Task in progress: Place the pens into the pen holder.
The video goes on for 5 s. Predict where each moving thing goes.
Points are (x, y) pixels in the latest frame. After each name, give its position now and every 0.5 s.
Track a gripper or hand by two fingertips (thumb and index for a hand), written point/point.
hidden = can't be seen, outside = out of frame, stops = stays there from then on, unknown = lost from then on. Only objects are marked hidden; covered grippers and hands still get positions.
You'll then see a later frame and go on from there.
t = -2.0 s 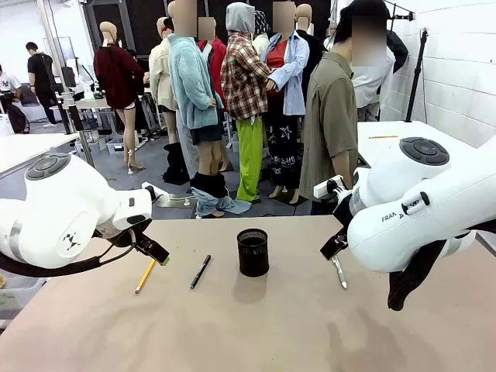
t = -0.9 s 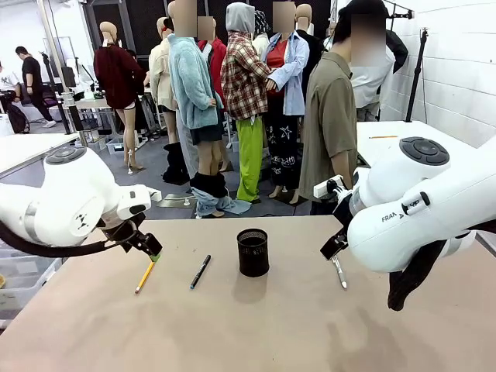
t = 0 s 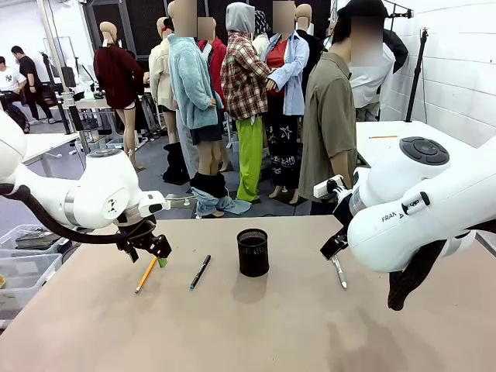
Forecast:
yellow pencil: (147, 272) (147, 272) (147, 272) (146, 272) (155, 259) (183, 221) (208, 200) (215, 202) (243, 199) (261, 200) (264, 212)
hand on the left: outside outside (370, 147)/(367, 155) outside outside outside (377, 113)/(381, 119) (376, 119)/(379, 122) (388, 129)/(391, 133) outside outside
robot's left gripper: (163, 266)/(137, 260) (161, 273)/(136, 268) (154, 272)/(141, 270) (149, 273)/(146, 272) (157, 261)/(155, 261) (181, 224)/(180, 223) (209, 203)/(208, 202) (215, 205)/(215, 204) (245, 203)/(245, 202) (265, 205)/(265, 204) (265, 214)/(265, 213)

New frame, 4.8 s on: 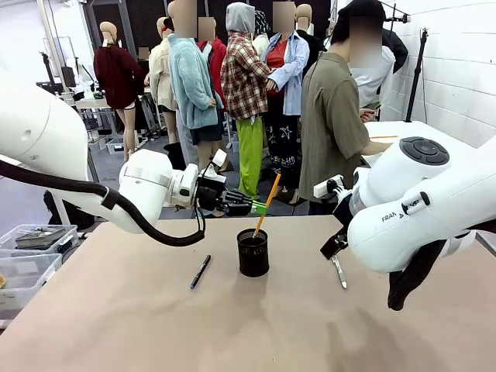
yellow pencil: (267, 206) (259, 220) (255, 231) (255, 237) stops
yellow pencil: (383, 137) (383, 137) (383, 137) (383, 137) (383, 137) (383, 137) (383, 137) (379, 124) (376, 117) (372, 121) (366, 123)
hand on the left: outside outside (376, 111)/(379, 115) (373, 114)/(377, 118) (380, 122)/(383, 124) (388, 131)/(392, 130) (390, 136)/(394, 134) (386, 123)/(391, 122) (381, 115)/(384, 119) (375, 118)/(381, 122) (369, 121)/(376, 125)
hand on the right: (370, 110)/(374, 115) (371, 110)/(375, 113) (371, 109)/(376, 113) (371, 110)/(375, 113) outside outside outside outside (371, 115)/(376, 118) (367, 118)/(372, 121) (362, 120)/(368, 123)
robot's left gripper: (268, 211)/(268, 210) (259, 223)/(259, 222) (255, 236)/(255, 235) (253, 237)/(254, 230) (233, 220)/(231, 211) (192, 224)/(184, 214) (178, 249)/(165, 243) (196, 254)/(183, 249) (206, 266)/(192, 260) (208, 271)/(194, 265) (206, 271)/(196, 267)

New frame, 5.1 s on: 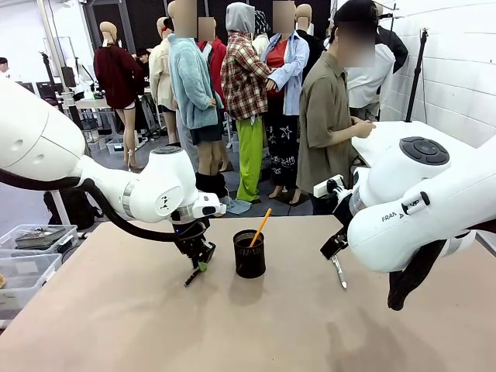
black pen with blue end: (198, 270) (196, 253) (199, 230) (223, 200) (228, 209) (239, 204) (245, 218) (249, 237) (252, 249) stops
yellow pencil: (364, 123) (356, 127) (340, 132) (306, 147) (290, 159) (292, 172) (283, 177) (271, 180) (267, 181) (275, 177) (278, 176)
red and black pen: (363, 124) (355, 127) (339, 133) (306, 148) (291, 160) (293, 173) (285, 179) (273, 182) (270, 182) (278, 179) (281, 178)
hand on the left: (368, 122)/(375, 126) (360, 125)/(366, 130) (344, 130)/(350, 135) (310, 143)/(315, 148) (292, 155)/(297, 161) (293, 168)/(299, 175) (285, 173)/(291, 181) (273, 176)/(279, 185) (270, 177)/(275, 185) (277, 174)/(283, 182) (280, 172)/(285, 181)
hand on the right: (361, 120)/(367, 123) (355, 123)/(362, 126) (343, 128)/(349, 132) (316, 141)/(314, 150) (301, 157)/(299, 167) (302, 171)/(301, 180) (293, 176)/(292, 185) (282, 179)/(281, 189) (278, 179)/(277, 189) (286, 176)/(285, 186) (289, 175)/(288, 185)
robot's left gripper: (204, 270)/(197, 267) (201, 268)/(199, 266) (198, 223)/(195, 223) (231, 194)/(229, 193) (229, 208)/(228, 206) (243, 202)/(243, 200) (258, 211)/(258, 209) (258, 220)/(258, 218) (253, 226)/(253, 219) (220, 208)/(217, 201) (159, 224)/(150, 218)

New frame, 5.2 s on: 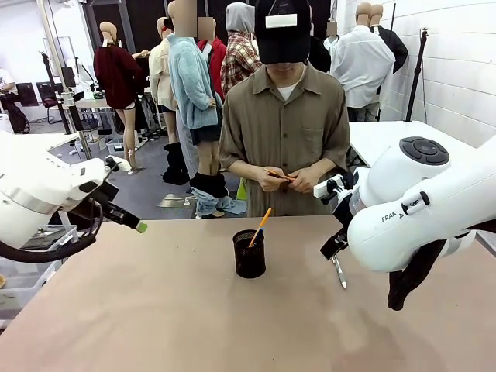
silver pen: (339, 270) (339, 270) (339, 270) (339, 270) (339, 270) (339, 270) (341, 270) (342, 271) (345, 272) (341, 255) (313, 232)
yellow pencil: (279, 176) (263, 178) (239, 191) (252, 232) (254, 243) stops
red and black pen: (282, 178) (264, 181) (236, 194) (249, 231) (251, 246) stops
hand on the left: (281, 172)/(286, 181) (261, 170)/(264, 183) (239, 181)/(236, 195) (255, 218)/(248, 233) (260, 228)/(252, 243) (249, 209)/(240, 219) (241, 221)/(235, 231) (234, 231)/(230, 240) (231, 232)/(228, 242) outside outside
hand on the right: (290, 174)/(289, 185) (303, 202)/(306, 210) outside outside outside outside outside outside outside outside outside
robot's right gripper: (351, 239)/(326, 256) (370, 235)/(343, 250) (367, 242)/(338, 255) (353, 253)/(325, 265) (351, 256)/(323, 265) (354, 264)/(325, 271) (347, 266)/(327, 272) (343, 267)/(337, 269) (345, 271)/(339, 273) (339, 250)/(334, 252) (307, 229)/(304, 232)

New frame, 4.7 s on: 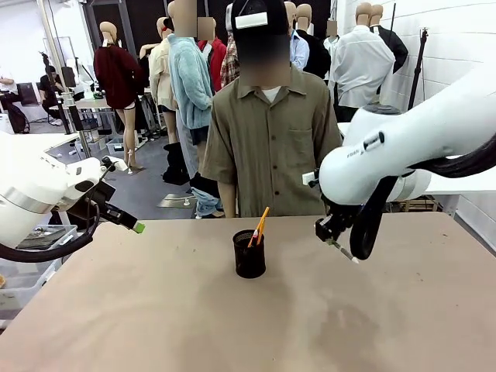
silver pen: (339, 246) (295, 222) (289, 217) (281, 211) (265, 197) (254, 196) (245, 205) (241, 212) (238, 220) (238, 229) (240, 239)
robot's right gripper: (331, 241)/(326, 244) (290, 220)/(288, 223) (282, 214)/(282, 217) (274, 207)/(274, 211) (258, 194)/(259, 198) (246, 194)/(247, 198) (238, 201)/(240, 205) (233, 207)/(235, 210) (230, 217)/(232, 219) (233, 222)/(235, 224) (233, 222)/(236, 225)

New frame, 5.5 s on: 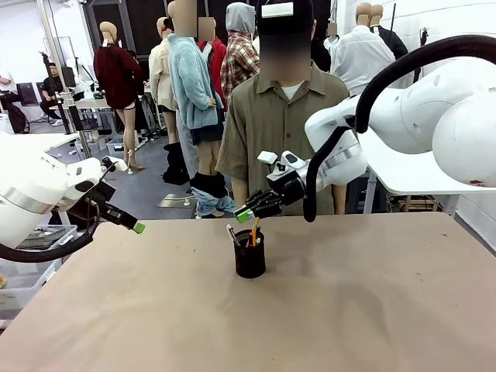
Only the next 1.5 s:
robot's right gripper: (236, 214)/(239, 217) (265, 190)/(268, 195) (332, 196)/(332, 201) (373, 202)/(371, 206)

